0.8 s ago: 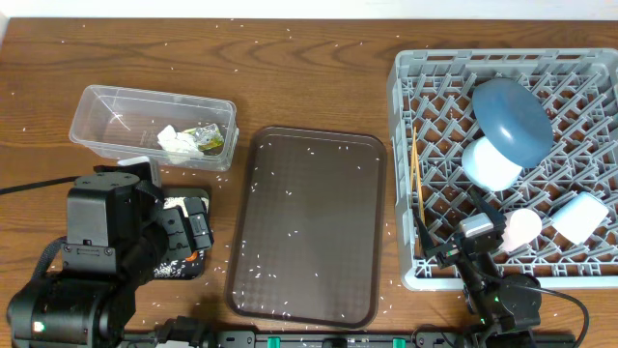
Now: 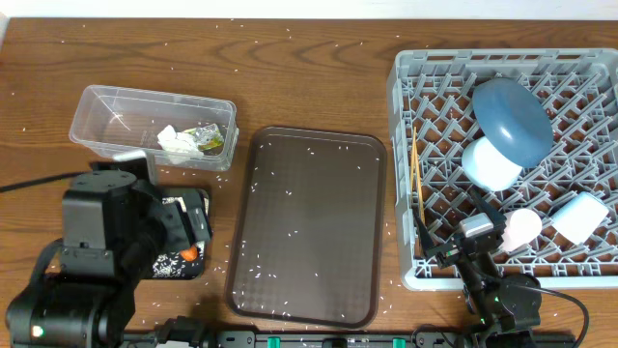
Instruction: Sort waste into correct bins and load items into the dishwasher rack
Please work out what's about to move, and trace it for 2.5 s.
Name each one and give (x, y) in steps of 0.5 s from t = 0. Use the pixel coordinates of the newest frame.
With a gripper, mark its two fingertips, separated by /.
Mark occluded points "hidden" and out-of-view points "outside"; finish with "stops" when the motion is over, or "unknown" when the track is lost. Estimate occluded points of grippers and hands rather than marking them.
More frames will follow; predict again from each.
robot's left gripper: (139, 214)/(197, 196) (136, 160)/(197, 157) (152, 187)/(208, 187) (173, 198)/(222, 198) stops

